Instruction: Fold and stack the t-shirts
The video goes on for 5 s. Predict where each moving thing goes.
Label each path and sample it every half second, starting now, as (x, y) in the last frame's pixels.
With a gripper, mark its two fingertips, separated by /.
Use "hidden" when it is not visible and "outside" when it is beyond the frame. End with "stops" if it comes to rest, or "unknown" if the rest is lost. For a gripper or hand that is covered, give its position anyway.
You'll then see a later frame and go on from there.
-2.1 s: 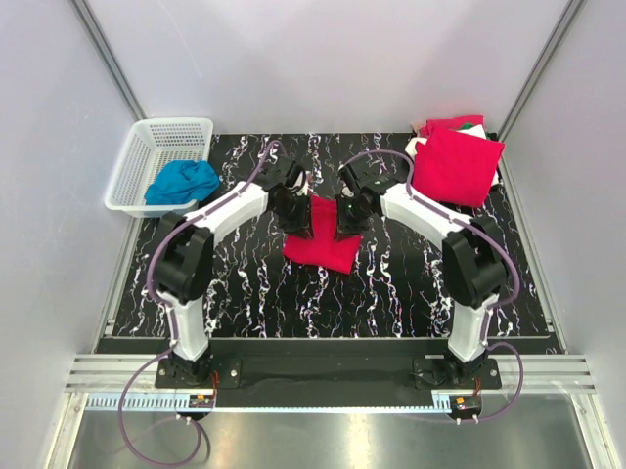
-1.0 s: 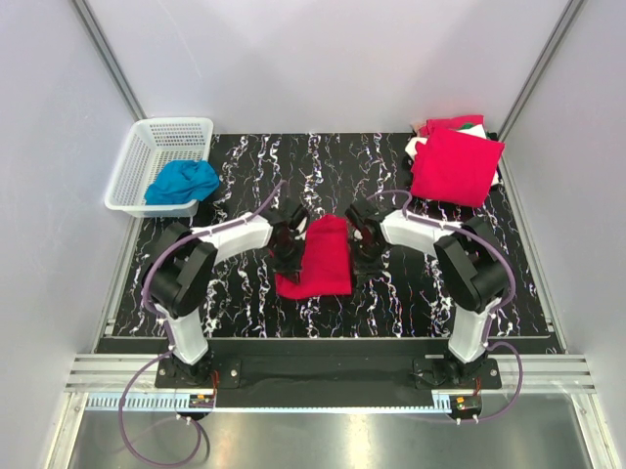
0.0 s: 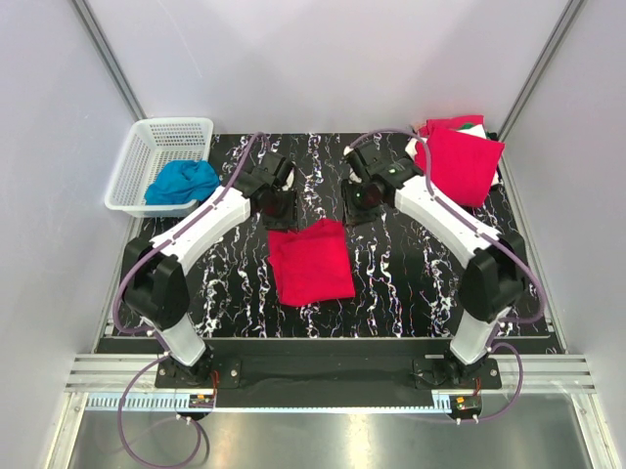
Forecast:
robot's left gripper: (288, 231)/(296, 230) (261, 250)/(277, 249) (266, 247)/(282, 246) (274, 242)/(288, 242) (277, 244)/(288, 243) (279, 244)/(289, 244) (285, 245)/(285, 245) (285, 244)/(285, 244) (284, 229)/(284, 229) (278, 225)/(278, 225) (277, 226)/(277, 226)
robot's right gripper: (345, 225)/(352, 225) (352, 239)/(368, 238) (344, 230)/(360, 229) (340, 230)/(355, 230) (336, 233)/(350, 233) (335, 236)/(348, 237) (342, 240)/(342, 240) (340, 235)/(340, 235) (336, 222)/(336, 222) (330, 212)/(330, 212) (328, 219)/(328, 219)

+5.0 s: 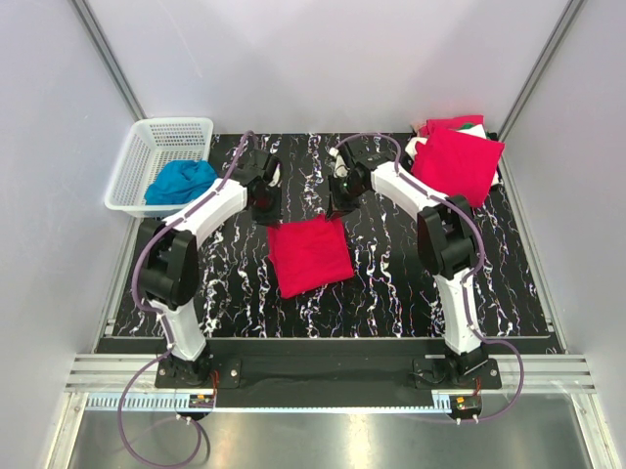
robot's left gripper: (277, 226)/(277, 226) (278, 227)/(278, 227) (263, 219)/(274, 219) (284, 204)/(285, 204) (292, 232)/(292, 232) (287, 234)/(287, 234) (278, 236)/(278, 236) (272, 237)/(272, 237) (273, 221)/(275, 220) (312, 253)/(315, 252) (321, 247)/(321, 247)
robot's right gripper: (328, 220)/(328, 220) (328, 217)/(328, 217) (340, 213)/(345, 213) (344, 184)/(344, 184) (336, 220)/(336, 220) (327, 225)/(327, 225) (327, 231)/(327, 231) (327, 231)/(327, 231) (338, 204)/(340, 204) (338, 269)/(339, 269) (333, 277)/(333, 277)

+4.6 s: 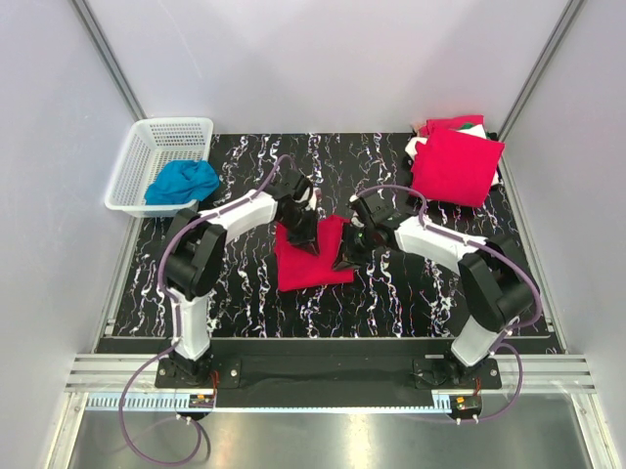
robot's left gripper: (316, 253)/(318, 253) (319, 250)/(319, 250) (315, 250)/(316, 250) (308, 228)/(315, 227) (270, 247)/(281, 244) (263, 263)/(276, 257) (255, 276)/(271, 268) (258, 279)/(275, 273) (265, 256)/(279, 248) (268, 262)/(280, 252) (265, 267)/(278, 257)
robot's right gripper: (334, 268)/(335, 268) (333, 278)/(334, 278) (333, 278)/(334, 278) (326, 240)/(334, 241) (346, 222)/(359, 225) (359, 242)/(372, 246) (372, 247)/(387, 253) (365, 234)/(382, 238) (348, 233)/(363, 240) (348, 243)/(362, 250) (345, 241)/(359, 249)

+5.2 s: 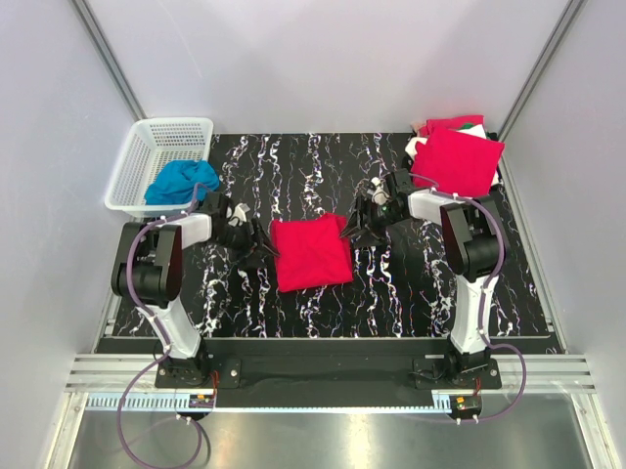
robot's left gripper: (265, 265)/(278, 255) (267, 264)/(280, 253) (274, 265)/(287, 254) (276, 265)/(289, 255) (276, 265)/(289, 256) (282, 265)/(294, 256) (282, 265)/(294, 256) (282, 265)/(294, 256) (282, 265)/(293, 257) (287, 264)/(290, 262) (295, 260)/(296, 259)
robot's right gripper: (341, 238)/(355, 246) (339, 237)/(350, 245) (320, 249)/(332, 256) (322, 252)/(331, 257) (320, 251)/(331, 258) (315, 253)/(325, 259) (328, 257)/(344, 262) (328, 260)/(344, 265) (318, 258)/(331, 265) (322, 263)/(322, 263) (322, 262)/(322, 262)

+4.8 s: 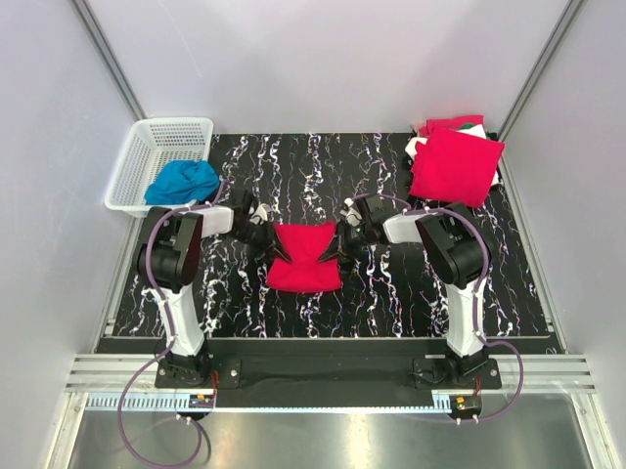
folded red t-shirt: (304, 257) (309, 253) (324, 239) (340, 227) (351, 216) (360, 201) (364, 198) (364, 198) (364, 198) (365, 196) (368, 189)
robot's left gripper: (289, 263)/(290, 262) (298, 257)/(300, 256) (308, 241)/(309, 240) (326, 228)/(328, 228) (337, 221)/(338, 220) (345, 208)/(347, 207) (351, 200)/(352, 200) (352, 200)/(354, 199) (347, 205)/(359, 198) (312, 212)/(324, 204) (303, 208)/(316, 201)
robot's right gripper: (322, 263)/(322, 263) (324, 258)/(324, 258) (343, 243)/(343, 243) (358, 231)/(358, 231) (365, 219)/(365, 219) (372, 199)/(372, 199) (378, 199)/(378, 199) (380, 194)/(380, 194) (381, 191)/(381, 191) (378, 193)/(378, 193) (377, 181)/(377, 181)

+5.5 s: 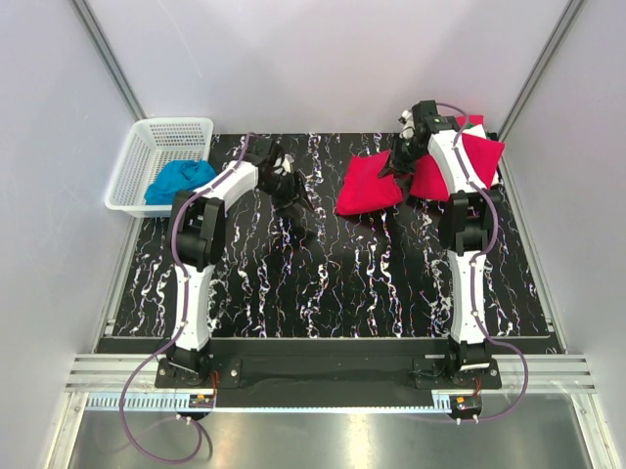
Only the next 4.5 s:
folded red t-shirt: (371, 183) (388, 173) (407, 159) (427, 148) (443, 148) (455, 155) (454, 162) stops
robot's left gripper: (301, 218)/(313, 211) (305, 221)/(317, 215) (305, 228)/(317, 223) (306, 231)/(318, 225) (306, 237)/(318, 231) (312, 239)/(324, 235) stops
robot's right gripper: (382, 179)/(382, 179) (400, 170)/(400, 170) (419, 151)/(419, 151) (440, 142)/(440, 142) (460, 142)/(460, 142) (479, 158)/(479, 158) (473, 171)/(473, 171) (472, 177)/(474, 179) (472, 146)/(474, 149) (473, 165)/(483, 176)

